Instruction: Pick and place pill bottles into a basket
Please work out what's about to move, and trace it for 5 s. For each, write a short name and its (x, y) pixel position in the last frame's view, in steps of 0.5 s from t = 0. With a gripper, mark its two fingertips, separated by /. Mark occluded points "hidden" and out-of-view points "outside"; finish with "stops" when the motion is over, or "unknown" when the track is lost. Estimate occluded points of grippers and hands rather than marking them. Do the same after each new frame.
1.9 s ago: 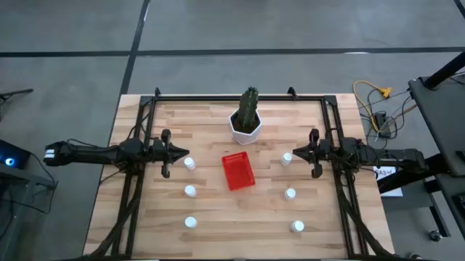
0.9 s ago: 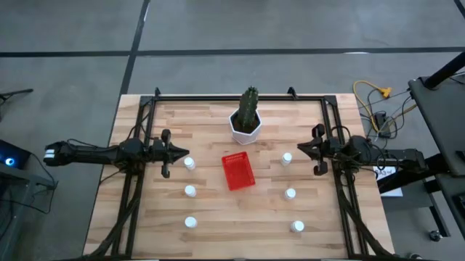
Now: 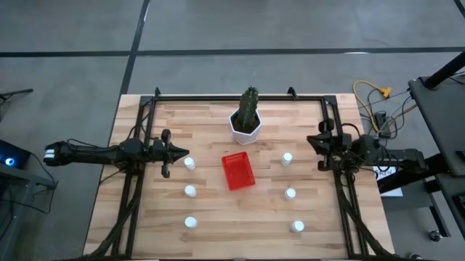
robot's right gripper: (307, 137)/(307, 136) (320, 126)/(321, 125) (311, 117)/(312, 115) (301, 122)/(301, 120) (297, 131)/(297, 130) (293, 141)/(292, 138) (290, 148)/(289, 138) (291, 156)/(288, 144) (289, 161)/(286, 149) (287, 164)/(284, 153) (285, 162)/(282, 151)

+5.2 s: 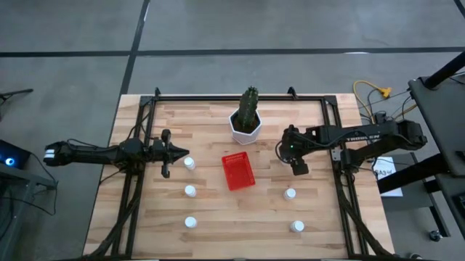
white pill bottle: (286, 159) (286, 159) (286, 159) (286, 159) hidden hidden hidden hidden (243, 161) stops
robot's right gripper: (286, 161)/(283, 151) (287, 163)/(284, 152) (286, 163)/(284, 153) (286, 161)/(284, 154) (284, 160)/(283, 153) (281, 158)/(279, 151) (264, 157)/(261, 150) (252, 160)/(249, 153) (244, 163)/(241, 156) stops

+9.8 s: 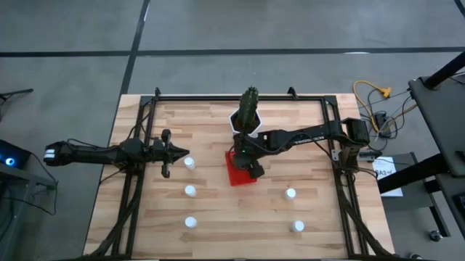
robot's right gripper: (240, 164)/(236, 155) (241, 159)/(238, 151) (245, 160)/(242, 152) (245, 160)/(241, 152) (247, 160)/(243, 151) (260, 181)/(256, 173) (273, 198)/(269, 189) (282, 198)/(278, 189) (288, 199)/(285, 189) stops

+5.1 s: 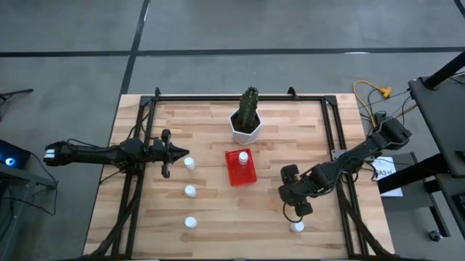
robot's right gripper: (287, 199)/(284, 189) (289, 198)/(287, 189) (289, 199)/(287, 190) (290, 198)/(287, 191) (283, 194)/(281, 187) (272, 183)/(269, 176) (256, 170)/(253, 163) (243, 166)/(240, 159) (236, 160)/(233, 153) (235, 161)/(232, 155) (233, 162)/(230, 156)

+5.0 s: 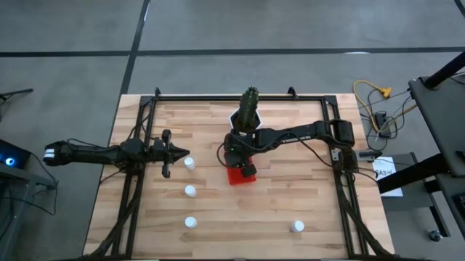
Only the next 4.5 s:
robot's right gripper: (233, 162)/(230, 156) (234, 160)/(231, 153) (235, 159)/(232, 151) (235, 157)/(232, 148) (236, 154)/(232, 143) (234, 158)/(230, 148) (235, 171)/(230, 160) (254, 193)/(249, 181) (266, 207)/(261, 196) (277, 214)/(272, 202)

